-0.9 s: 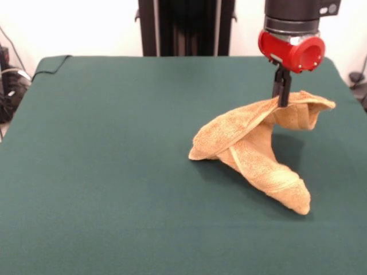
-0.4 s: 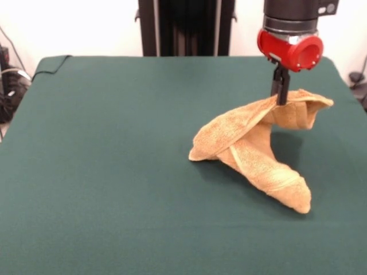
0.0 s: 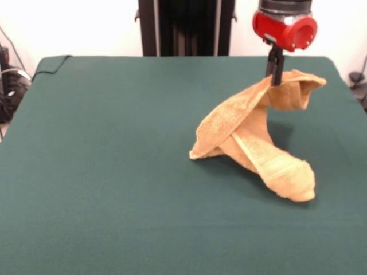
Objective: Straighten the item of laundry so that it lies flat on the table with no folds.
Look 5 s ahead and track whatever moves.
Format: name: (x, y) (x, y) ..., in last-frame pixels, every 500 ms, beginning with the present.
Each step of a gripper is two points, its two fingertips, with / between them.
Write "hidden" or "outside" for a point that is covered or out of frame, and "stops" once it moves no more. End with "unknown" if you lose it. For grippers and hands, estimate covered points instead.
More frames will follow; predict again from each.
orange towel: (259, 132) (248, 117) (223, 105) (219, 106) (216, 114) (216, 123) stops
gripper: (274, 84)/(274, 84) (259, 49)/(258, 49) (228, 34)/(228, 34) (220, 40)/(220, 40) (229, 46)/(218, 39) (226, 46)/(214, 39) (223, 49)/(211, 42) (227, 69)/(215, 62) (234, 85)/(221, 77) (228, 93)/(217, 84) (223, 95)/(216, 89)

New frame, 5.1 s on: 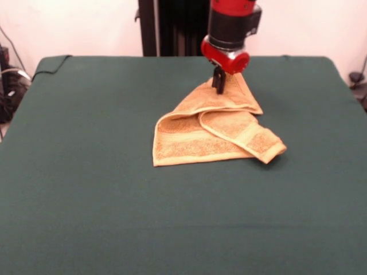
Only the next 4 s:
orange towel: (215, 122) (215, 122) (212, 120) (180, 103) (171, 101) (174, 105) (172, 105) (164, 100) (142, 88)
gripper: (222, 95)/(216, 90) (218, 91)/(218, 91) (214, 86)/(214, 86) (171, 44)/(171, 44) (157, 40)/(157, 40) (171, 50)/(171, 50) (172, 52)/(172, 52) (140, 44)/(140, 44) (118, 34)/(118, 34)

